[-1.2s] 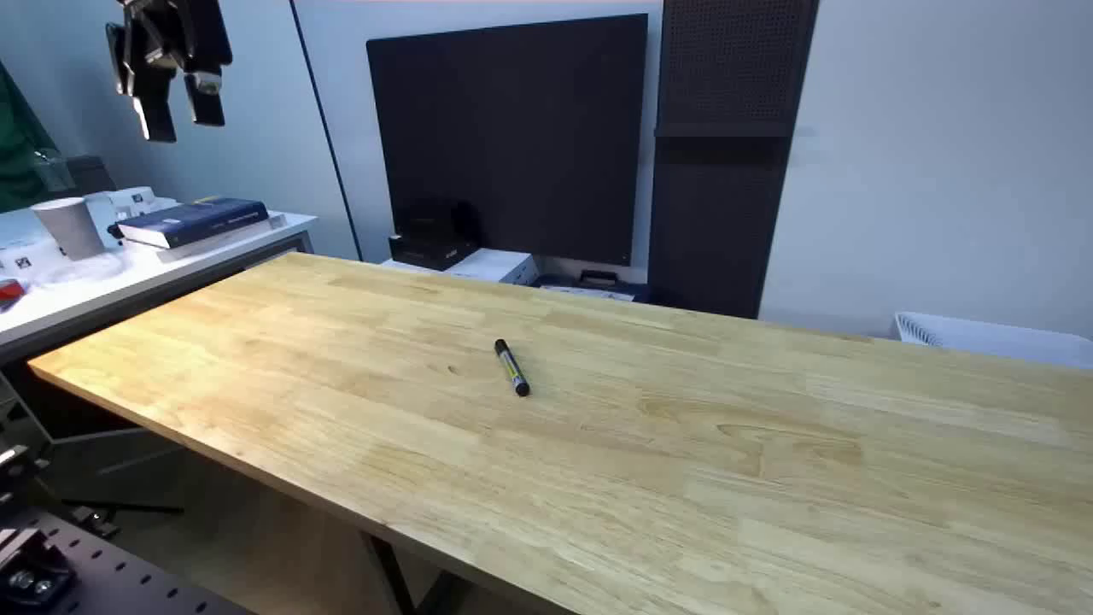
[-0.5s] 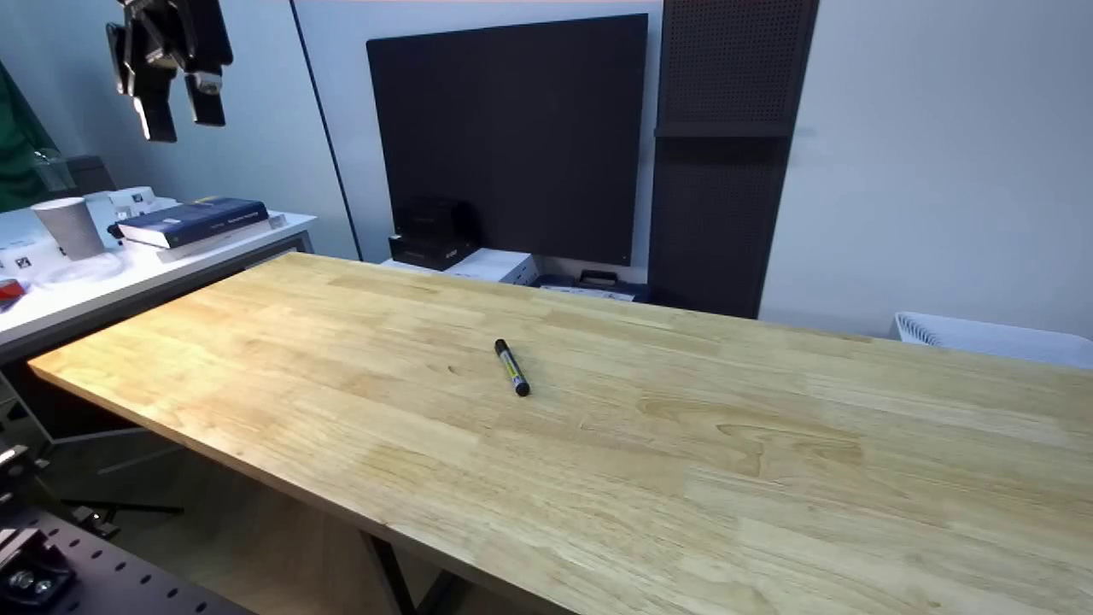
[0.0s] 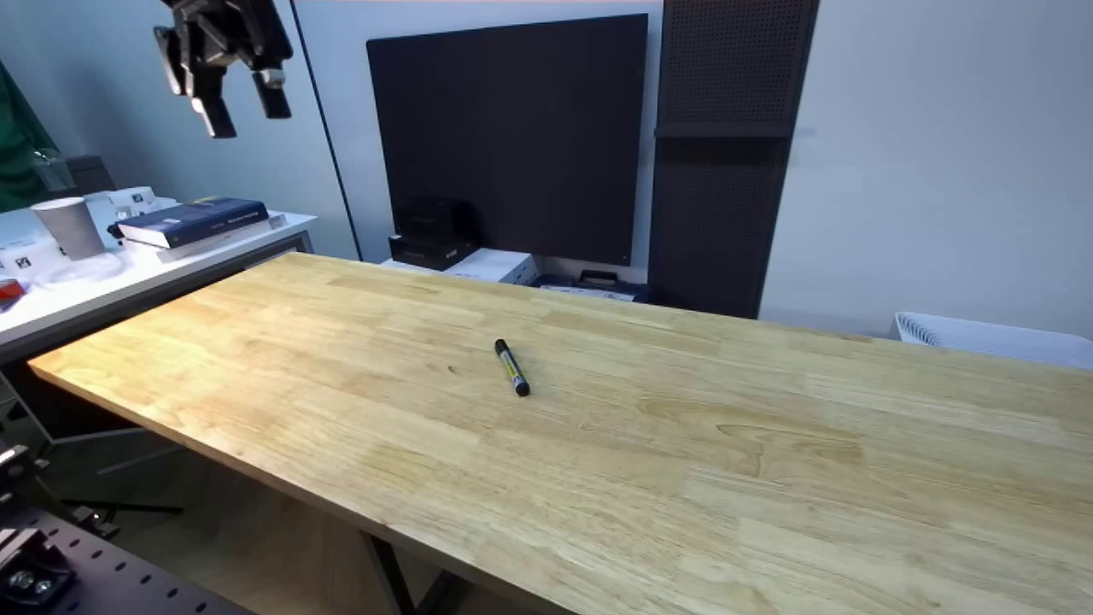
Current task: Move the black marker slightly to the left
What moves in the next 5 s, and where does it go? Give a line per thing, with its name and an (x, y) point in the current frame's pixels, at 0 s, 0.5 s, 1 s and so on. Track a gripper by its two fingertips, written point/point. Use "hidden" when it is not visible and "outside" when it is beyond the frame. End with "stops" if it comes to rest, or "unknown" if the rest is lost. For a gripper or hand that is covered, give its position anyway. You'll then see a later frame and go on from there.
black marker: (511, 367) (511, 367) (511, 367) (511, 367) (511, 367) (511, 367) (511, 367) (511, 367) (516, 366) (517, 363) (489, 353)
gripper: (278, 116)/(227, 133) (445, 141)/(382, 150) (469, 186)/(401, 186) (521, 186)/(452, 208) (552, 257)/(482, 277) (549, 265)/(481, 285) (510, 316)/(449, 331) (528, 351)/(467, 365) (544, 367)/(504, 375) (533, 364)/(520, 367) (499, 359)/(485, 360)

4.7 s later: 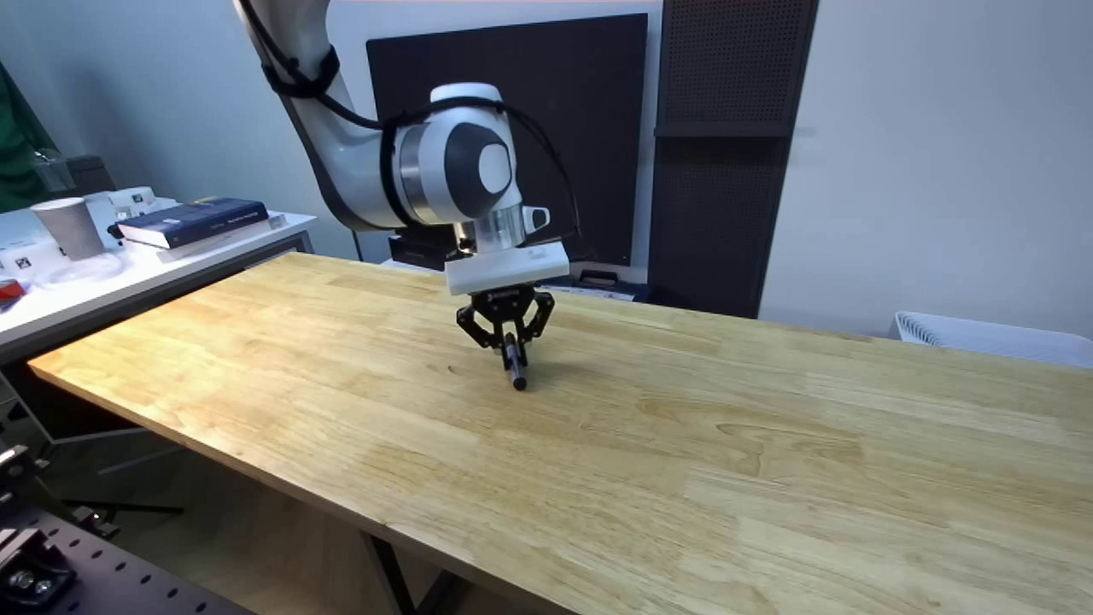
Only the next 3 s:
black marker: (514, 362) (473, 346) (457, 337) (465, 349) stops
gripper: (523, 364)/(510, 367) (478, 344)/(465, 343) (463, 340)/(452, 337) (470, 359)/(460, 351) (480, 360)/(458, 337) (473, 331)/(442, 305) (464, 319)/(431, 296)

